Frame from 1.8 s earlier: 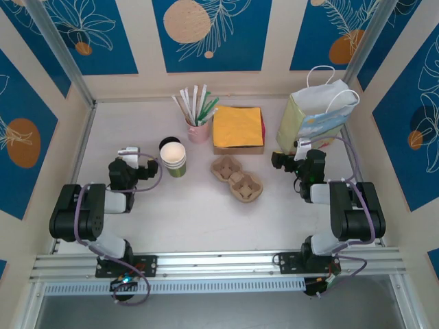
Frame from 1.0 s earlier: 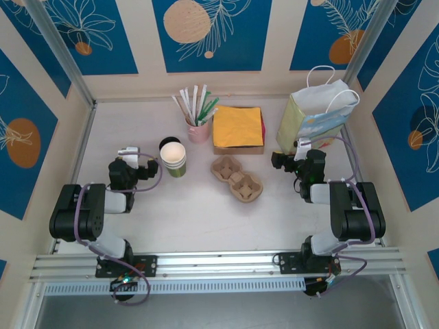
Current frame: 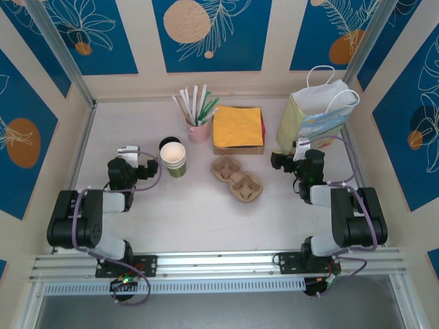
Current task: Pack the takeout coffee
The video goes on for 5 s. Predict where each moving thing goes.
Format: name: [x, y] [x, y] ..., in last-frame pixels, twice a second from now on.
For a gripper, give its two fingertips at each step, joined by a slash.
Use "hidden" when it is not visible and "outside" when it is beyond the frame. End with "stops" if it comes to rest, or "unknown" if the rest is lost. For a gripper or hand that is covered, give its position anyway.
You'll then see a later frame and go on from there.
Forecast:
robot's left gripper: [130, 156]/[153, 158] [108, 138]/[132, 129] [131, 153]/[149, 142] [155, 155]/[168, 152] [158, 153]/[165, 152] [161, 154]/[164, 153] stops
robot's right gripper: [276, 152]/[298, 151] [295, 146]/[317, 155] [284, 140]/[304, 149] [242, 156]/[265, 153] [234, 162]/[257, 155] [232, 161]/[256, 154] [232, 161]/[255, 154] [232, 161]/[255, 154] [227, 162]/[251, 154] [208, 156]/[225, 155] [193, 144]/[203, 149]

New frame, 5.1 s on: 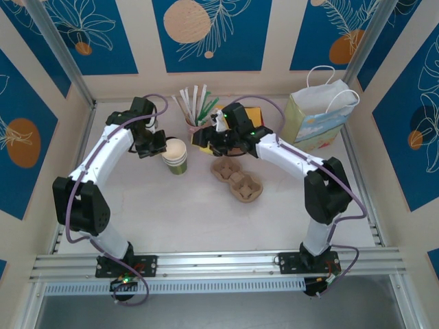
green paper cup: [175, 154] [174, 152] [172, 149] [181, 151] [201, 171] [206, 180] [210, 189] [212, 195] stops
robot's left gripper: [162, 152]/[162, 152] [162, 151]/[162, 151] [157, 147]/[157, 147] [167, 148]/[167, 148] [191, 172]/[191, 172] [195, 189]/[195, 189] [200, 191]/[200, 191] [193, 187]/[207, 187] [179, 160]/[206, 160] [146, 144]/[170, 139] [149, 145]/[163, 141]
robot's right gripper: [192, 143]/[201, 149] [186, 142]/[194, 148] [191, 138]/[201, 144] [215, 135]/[232, 142] [239, 140]/[259, 147] [242, 145]/[262, 151] [235, 150]/[256, 155] [233, 150]/[254, 155] [224, 149]/[246, 152] [214, 144]/[237, 144] [198, 138]/[221, 137]

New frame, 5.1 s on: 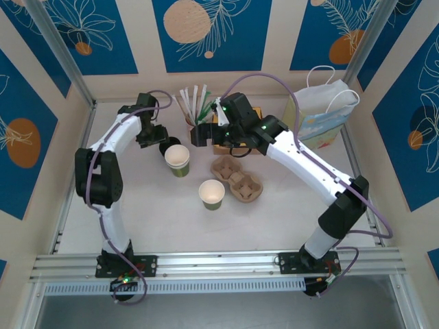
black cup lid: [169, 145] [169, 145] [169, 145] [169, 143] [168, 140] [166, 134] [163, 123] [172, 125] [176, 116] [177, 112] [178, 111]
robot's left gripper: [151, 145]/[163, 142] [155, 146]/[162, 145] [157, 148]/[161, 147] [158, 148]/[160, 147] [157, 145]/[159, 144] [154, 139]/[156, 138] [152, 130]/[154, 129] [165, 134]/[166, 133] [172, 125]/[172, 124] [174, 120]/[174, 119] [174, 118]/[175, 117]
robot's right gripper: [195, 138]/[218, 136] [192, 140]/[216, 138] [192, 140]/[216, 138] [193, 139]/[216, 138] [193, 139]/[216, 138] [192, 139]/[216, 137] [196, 139]/[219, 138] [199, 132]/[218, 135] [196, 116]/[206, 126] [189, 111]/[196, 127] [183, 104]/[189, 124]

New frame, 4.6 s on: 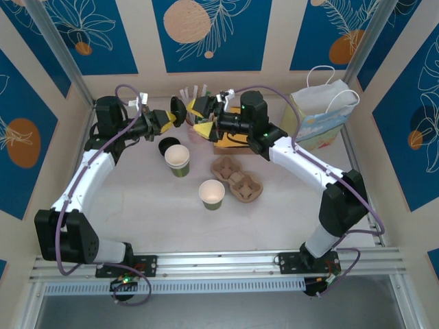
black cup lid: [178, 112] [178, 111] [178, 110] [179, 109] [180, 108] [179, 107] [180, 107] [181, 108] [181, 108] [192, 120] [202, 133]
robot's left gripper: [174, 119]/[174, 118] [174, 117]/[175, 117] [175, 117]/[176, 116] [178, 115]/[178, 115] [179, 114]/[179, 113] [179, 113]/[179, 112] [180, 113]/[180, 112] [180, 114]/[180, 114] [181, 118]/[181, 114] [174, 123]/[178, 116] [166, 138]/[181, 130]
robot's right gripper: [188, 108]/[195, 126] [183, 104]/[188, 124] [180, 103]/[184, 123] [180, 101]/[183, 121] [180, 100]/[183, 119] [182, 98]/[184, 118] [182, 98]/[184, 117] [181, 99]/[183, 116] [182, 99]/[183, 115] [192, 106]/[195, 121] [202, 123]/[212, 133]

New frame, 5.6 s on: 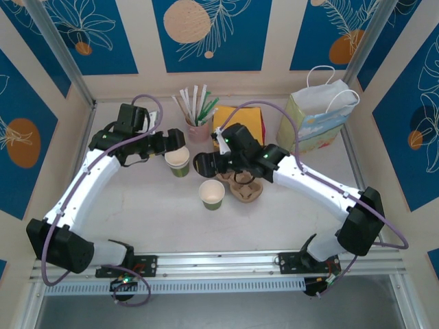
black cup lid: [204, 164] [205, 181] [209, 185] [211, 190] stops
robot's left gripper: [161, 149]/[183, 142] [159, 152]/[182, 146] [156, 163]/[180, 159] [155, 165]/[179, 161] [155, 165]/[179, 161] [155, 165]/[179, 162] [155, 165]/[179, 162] [155, 165]/[179, 162] [164, 171]/[187, 167] [185, 185]/[200, 183] [193, 190]/[203, 189]
robot's right gripper: [201, 165]/[217, 161] [202, 185]/[217, 174] [205, 189]/[220, 177] [206, 193]/[221, 181] [206, 196]/[220, 184] [206, 196]/[221, 184] [206, 196]/[221, 183] [204, 195]/[221, 181] [205, 181]/[224, 171] [221, 182]/[234, 180] [220, 184]/[231, 183]

